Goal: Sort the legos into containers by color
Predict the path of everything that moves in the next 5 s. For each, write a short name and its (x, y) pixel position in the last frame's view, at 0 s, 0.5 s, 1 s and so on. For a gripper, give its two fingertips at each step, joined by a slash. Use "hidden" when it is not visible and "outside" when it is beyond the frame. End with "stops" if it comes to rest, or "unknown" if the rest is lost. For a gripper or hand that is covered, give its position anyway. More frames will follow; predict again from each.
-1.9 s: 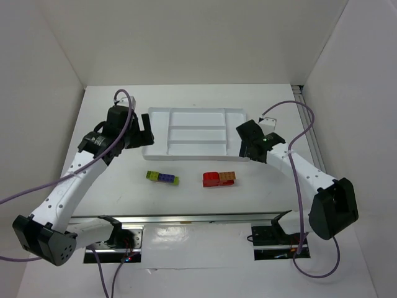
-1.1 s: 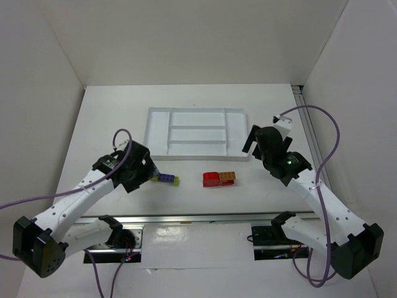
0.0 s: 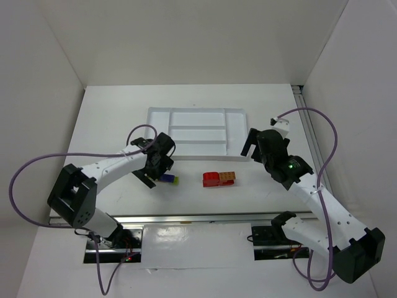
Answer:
small lime green brick: (176, 181) (175, 183) (178, 183) (188, 160) (200, 149) (202, 147) (202, 151) (202, 154) (204, 150) (211, 138) hidden
tall lime green brick: hidden hidden hidden (181, 132) (195, 122) (201, 118) (202, 121) (203, 123) (200, 122) (183, 114) (168, 110)
dark blue brick: (166, 178) (167, 179) (172, 177) (184, 149) (197, 138) (200, 136) (200, 138) (201, 141) (197, 140) (182, 131) (168, 126)
brown flat plate: hidden hidden hidden hidden (202, 129) (206, 126) (207, 128) (208, 130) (204, 128) (188, 120) (172, 116)
pale beige brick: hidden hidden hidden (188, 140) (205, 131) (210, 131) (211, 134) (212, 136) (208, 134) (191, 124) (174, 117)
robot's left gripper: (155, 184)/(168, 170) (159, 184)/(170, 172) (163, 182)/(169, 176) (183, 145)/(191, 144) (200, 132)/(205, 137) (207, 132)/(209, 138) (208, 137)/(210, 143) (209, 138)/(210, 143) (208, 137)/(210, 142) (196, 128)/(199, 132) (167, 125)/(175, 123)
robot's right gripper: (246, 146)/(267, 153) (245, 148)/(266, 154) (244, 149)/(266, 154) (219, 155)/(236, 150) (209, 165)/(215, 153) (208, 166)/(211, 150) (205, 155)/(207, 140) (204, 152)/(204, 142) (199, 155)/(199, 149) (205, 152)/(207, 147) (213, 126)/(221, 127)

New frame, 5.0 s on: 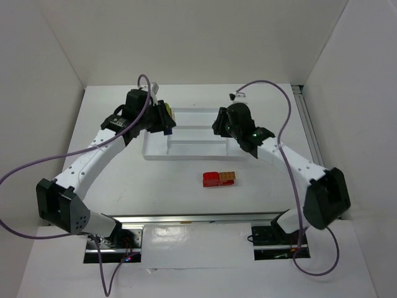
tall lime green brick: (167, 110) (172, 123) (174, 127) (177, 127) (178, 126) (177, 126) (176, 125) (172, 123) (164, 121) (164, 122) (171, 127)
dark blue brick: (167, 127) (169, 139) (171, 143) (173, 144) (174, 144) (173, 143) (172, 142) (168, 141) (163, 138) (162, 139) (167, 143)
brown flat plate: (172, 116) (175, 129) (179, 133) (181, 133) (181, 132) (181, 132) (180, 132) (176, 130) (169, 127) (168, 128) (174, 133)
pale beige brick: (174, 117) (177, 131) (181, 136) (184, 137) (185, 136) (184, 135) (184, 135) (186, 135) hidden (215, 134) (216, 135)
robot's left gripper: (167, 125)/(175, 124) (170, 135)/(177, 135) (175, 140)/(179, 141) (180, 142)/(182, 143) (181, 140)/(183, 142) (181, 141)/(183, 143) (179, 140)/(181, 142) (175, 138)/(178, 140) (166, 135)/(170, 135) (164, 137)/(169, 136) (172, 141)/(176, 142)
robot's right gripper: (213, 126)/(221, 127) (205, 118)/(212, 119) (204, 116)/(219, 118) (216, 110)/(228, 109) (193, 137)/(196, 129) (182, 139)/(183, 133) (180, 138)/(180, 135) (183, 135)/(185, 133) (207, 123)/(214, 123) (213, 130)/(221, 131) (207, 123)/(221, 123)

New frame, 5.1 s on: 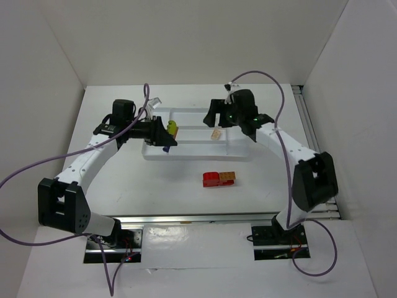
tall lime green brick: (172, 127) (179, 132) (180, 132) (182, 132) (185, 132) (186, 131) (195, 126) (201, 124) (206, 123) (207, 129) (204, 131)
dark blue brick: (168, 144) (173, 149) (175, 150) (176, 148) (178, 147) (181, 146) (175, 140) (165, 137) (155, 137) (150, 137) (150, 138)
brown flat plate: (175, 133) (181, 139) (183, 140) (184, 141) (186, 141) (188, 141) (195, 136) (200, 133) (206, 131) (206, 137) (203, 140)
robot's left gripper: (174, 142)/(177, 143) (180, 148)/(182, 149) (182, 148)/(184, 150) (180, 146)/(185, 150) (180, 146)/(184, 150) (182, 148)/(184, 150) (177, 144)/(180, 146) (162, 134)/(167, 133) (151, 135)/(157, 134) (152, 132)/(168, 131) (182, 137)/(190, 144)
robot's right gripper: (204, 120)/(220, 120) (189, 129)/(193, 123) (179, 134)/(180, 131) (182, 133)/(183, 131) (185, 133)/(186, 130) (187, 131)/(187, 128) (192, 129)/(193, 126) (200, 126)/(204, 125) (207, 120)/(212, 120) (206, 126)/(211, 125) (203, 133)/(206, 131)

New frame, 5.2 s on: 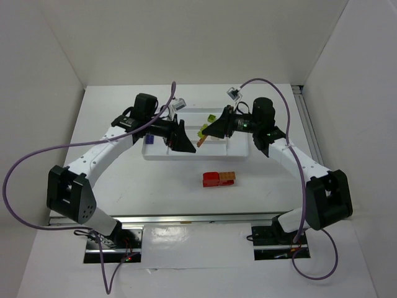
tall lime green brick: (203, 131) (204, 129) (204, 127) (206, 118) (218, 110) (217, 113) (211, 114) (203, 116) (200, 120) stops
brown flat plate: (202, 140) (203, 139) (203, 137) (203, 140) (194, 138) (186, 137) (181, 139) (181, 142) (187, 146) (186, 147) (185, 149)
robot's left gripper: (189, 142)/(195, 150) (197, 138)/(202, 144) (204, 140)/(205, 142) (202, 145)/(204, 146) (193, 145)/(195, 145) (182, 142)/(186, 143) (178, 144)/(183, 144) (175, 142)/(180, 142) (183, 148)/(188, 148) (183, 148)/(190, 148) (178, 146)/(194, 146)
robot's right gripper: (203, 131)/(205, 129) (202, 130)/(204, 128) (203, 128)/(205, 126) (204, 119)/(208, 118) (216, 107)/(222, 109) (232, 124)/(239, 126) (222, 116)/(229, 118) (196, 111)/(210, 113) (209, 111)/(225, 113) (223, 118)/(240, 121) (227, 119)/(243, 122)

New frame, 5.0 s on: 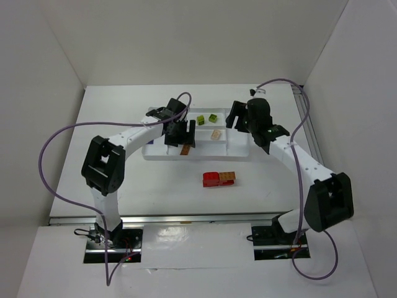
brown flat plate: (227, 176) (227, 176) (227, 176) (227, 176) (227, 175) (226, 170) (223, 164) (215, 163) (207, 158) stops
red brick assembly: (218, 179) (218, 179) (218, 179) (218, 179) (217, 180) (218, 177) (217, 172) (209, 171) (202, 169) stops
robot's left gripper: (178, 145)/(194, 146) (195, 151)/(209, 163) (198, 171)/(207, 188) (204, 169)/(211, 186) (209, 177)/(211, 184) (207, 172)/(210, 179) (205, 171)/(208, 179) (194, 169)/(197, 175) (189, 166)/(193, 172) stops
robot's right gripper: (227, 120)/(244, 123) (237, 151)/(254, 156) (246, 153)/(263, 160) (250, 152)/(267, 161) (251, 154)/(268, 162) (243, 155)/(260, 162) (228, 149)/(243, 153) (224, 151)/(233, 156) (221, 149)/(226, 154) (212, 153)/(217, 156) (211, 151)/(213, 153)

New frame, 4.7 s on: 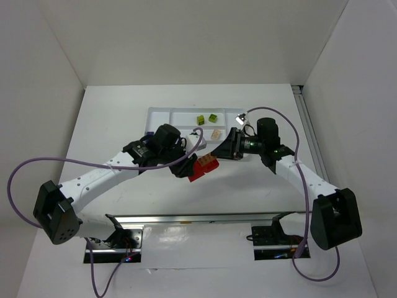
brown flat plate: (207, 159) (205, 155) (208, 152) (219, 136) (221, 131) (210, 140) (206, 145) (205, 151) stops
red brick assembly: (202, 169) (202, 169) (202, 169) (195, 168) (186, 162) (176, 150) (176, 138) (184, 129) (190, 125) stops
robot's left gripper: (189, 167)/(193, 173) (189, 167)/(193, 174) (189, 167)/(193, 174) (187, 167)/(191, 173) (173, 163)/(179, 166) (163, 154)/(169, 156) (163, 145)/(169, 147) (174, 135)/(178, 136) (181, 129)/(183, 130) stops
robot's right gripper: (211, 153)/(214, 155) (211, 150)/(211, 150) (215, 145)/(215, 146) (229, 130)/(229, 131) (230, 125)/(231, 125) (213, 138)/(213, 138) (204, 134)/(216, 139) (209, 123)/(224, 124) (207, 127)/(216, 121) (206, 126)/(210, 120) (205, 119)/(206, 115)

